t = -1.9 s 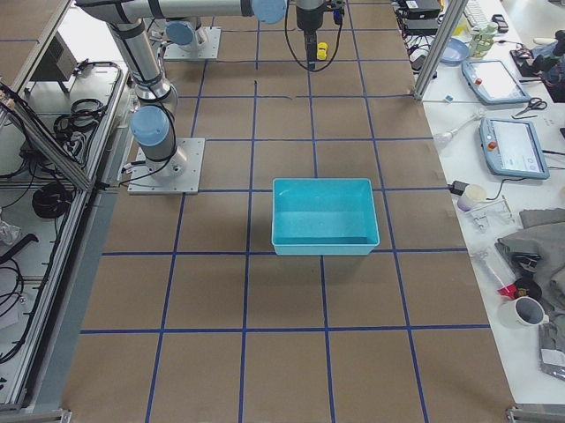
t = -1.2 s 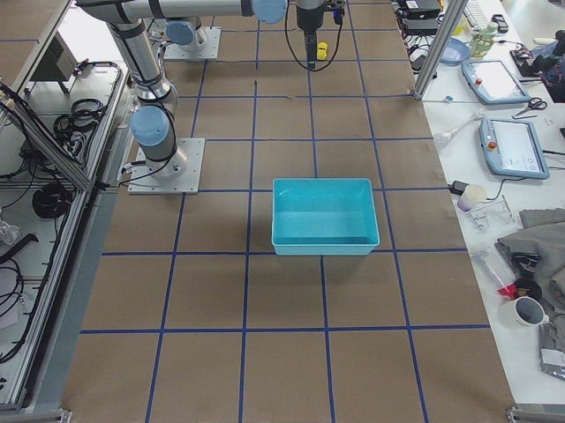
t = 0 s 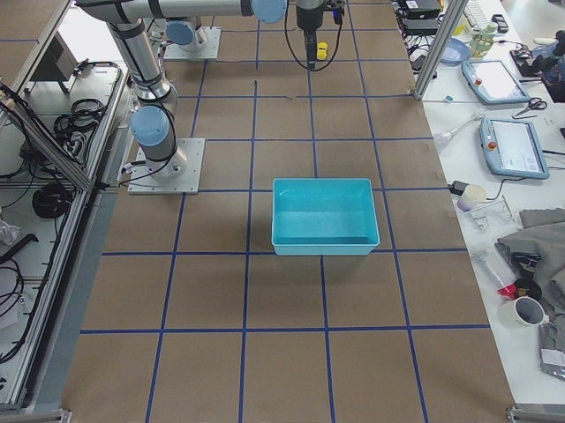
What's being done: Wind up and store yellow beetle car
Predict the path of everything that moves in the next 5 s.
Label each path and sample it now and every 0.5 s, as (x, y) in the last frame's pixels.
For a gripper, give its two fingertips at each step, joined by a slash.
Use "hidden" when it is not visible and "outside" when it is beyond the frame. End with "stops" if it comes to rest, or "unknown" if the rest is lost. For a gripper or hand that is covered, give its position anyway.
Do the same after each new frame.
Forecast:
robot's left gripper: outside outside outside outside outside/(314, 6) (330, 17)/(314, 21) (333, 38)/(315, 39) (331, 47)/(313, 46) (330, 51)/(313, 49) (328, 51)/(315, 51) (326, 51)/(318, 51)

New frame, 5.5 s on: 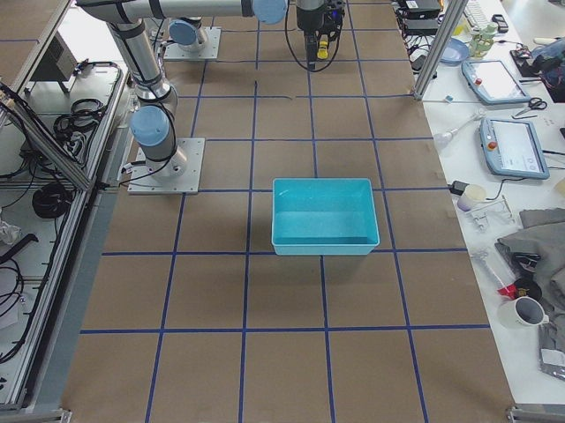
yellow beetle toy car: (323, 51) (323, 48) (323, 44) (322, 40) (321, 38) (320, 46) (319, 54) (318, 68) (319, 131) (318, 179) (318, 178)
robot's left gripper: (326, 50)/(318, 50) (326, 46)/(318, 46) (326, 46)/(318, 46) (325, 44)/(317, 44) (323, 38)/(316, 37) (321, 30)/(313, 30) (323, 26)/(310, 26) (326, 24)/(309, 24) (327, 23)/(310, 24) (324, 20)/(308, 24) outside/(303, 6)

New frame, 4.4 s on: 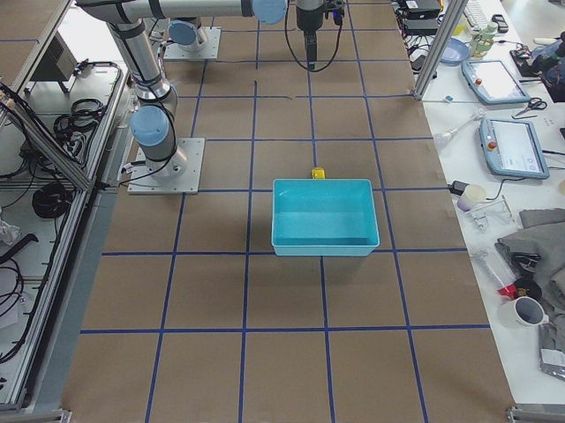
robot's left gripper: (325, 21)/(308, 25) (317, 4)/(303, 10) outside outside outside stops
robot's right gripper: (310, 53)/(311, 70) (310, 52)/(311, 69) (310, 53)/(312, 69) (311, 54)/(312, 71) (310, 57)/(311, 74) (309, 59)/(311, 76) (308, 62)/(310, 79) (309, 67)/(314, 84) (313, 87)/(322, 105) (304, 112)/(316, 131) (297, 141)/(318, 152)

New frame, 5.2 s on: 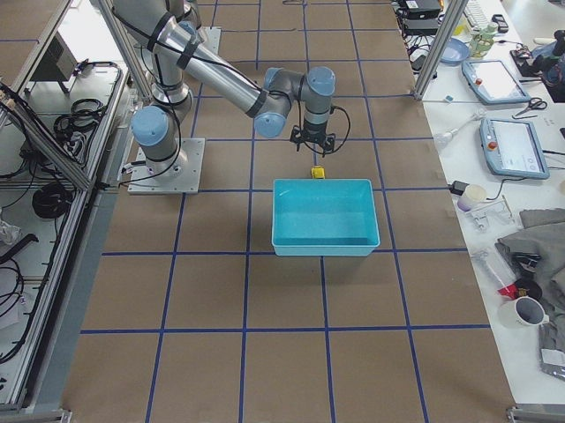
yellow beetle toy car: (318, 177) (318, 177) (318, 177) (318, 177) (318, 177) (318, 177) (319, 177) (329, 163) (334, 159) (326, 182) (318, 205)
robot's right gripper: (299, 152)/(323, 157) (302, 165)/(327, 167) (307, 169)/(331, 170) (307, 172)/(331, 173) (307, 174)/(330, 175) (308, 177)/(329, 177) (313, 178)/(325, 178) (321, 166)/(332, 166) (332, 152)/(344, 152) (325, 183)/(338, 183) (309, 214)/(321, 214)

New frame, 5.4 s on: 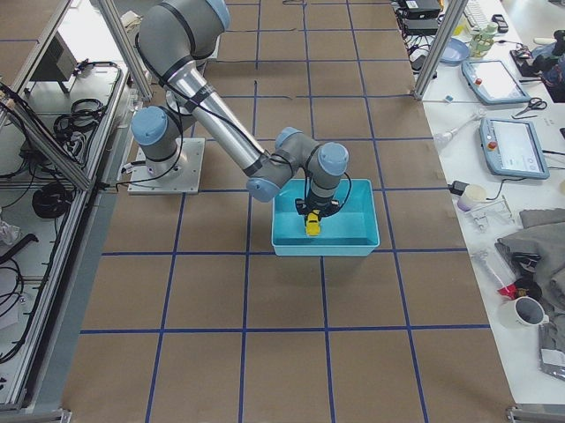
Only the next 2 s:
robot's right gripper: (306, 220)/(318, 220) (306, 211)/(327, 212) (313, 160)/(341, 168) (318, 88)/(340, 104) (312, 47)/(322, 65)

